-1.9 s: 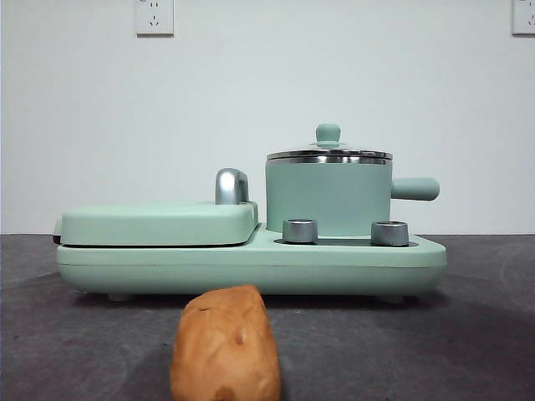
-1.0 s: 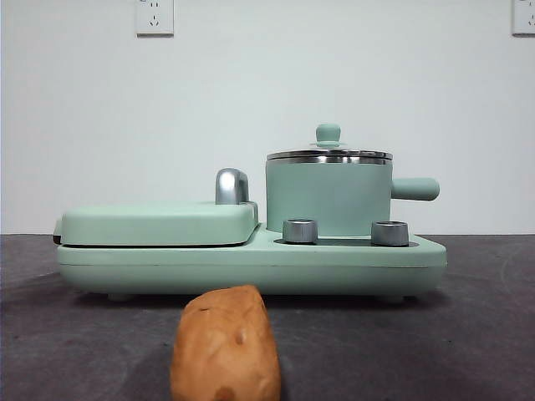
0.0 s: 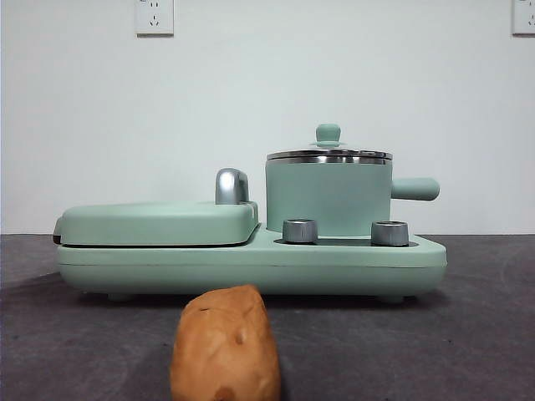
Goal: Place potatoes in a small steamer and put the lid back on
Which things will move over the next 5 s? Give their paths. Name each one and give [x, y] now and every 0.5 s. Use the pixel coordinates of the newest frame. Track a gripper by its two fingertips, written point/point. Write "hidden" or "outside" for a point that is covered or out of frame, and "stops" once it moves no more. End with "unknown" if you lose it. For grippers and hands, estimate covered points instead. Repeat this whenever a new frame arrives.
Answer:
glass lid with green knob: [329, 148] [329, 148] [329, 148] [329, 148] [329, 148] [329, 148] [329, 146] [295, 74] [217, 2] [135, 0] [103, 0]
left gripper: outside outside outside [273, 66]/[324, 35] [300, 122]/[354, 104] [311, 142]/[356, 135] [316, 140]/[347, 138] outside outside outside outside
right gripper: outside outside outside outside outside outside outside outside [393, 0]/[465, 36] [232, 83]/[343, 146] [157, 286]/[304, 287]

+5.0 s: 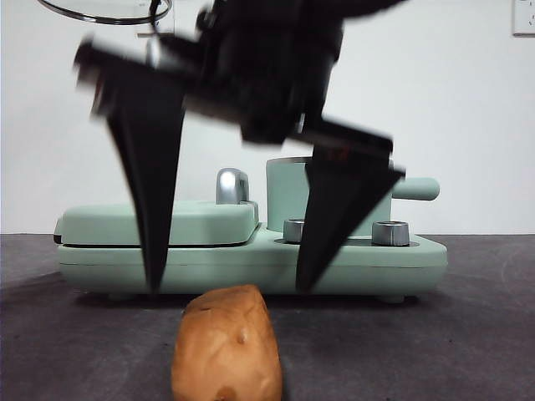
orange-brown potato: [226, 349] [239, 350] [246, 289] [272, 166] [313, 120] [336, 148] hidden hidden hidden hidden hidden
glass lid with green knob: [102, 0] [95, 0] [91, 0] [89, 0] [89, 0] [89, 0] [88, 0] [90, 0] [107, 1] [140, 0] [195, 9]
right gripper: [154, 294]/[303, 293] [182, 361]/[294, 330] [201, 322]/[286, 280] [240, 181]/[301, 160] [291, 126]/[336, 121] [317, 152]/[354, 148] [318, 173]/[357, 169] [314, 155]/[357, 157] [329, 94]/[374, 106] outside outside

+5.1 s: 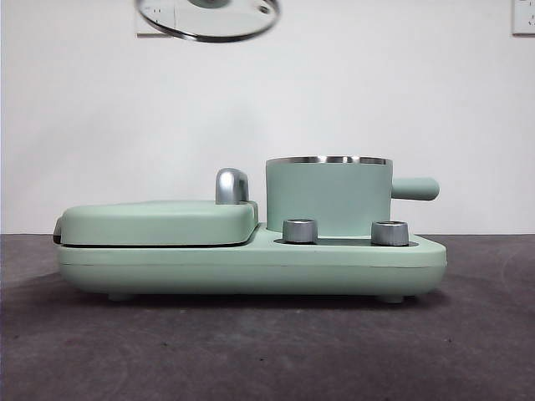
glass lid with green knob: [207, 11] [287, 74] [324, 126] [329, 140] [330, 146] stops
left gripper: outside [274, 56]/[301, 52] [311, 114]/[337, 111] [317, 131]/[342, 128] [318, 140]/[343, 137] [315, 143]/[345, 140] [306, 146]/[357, 141] outside outside outside outside

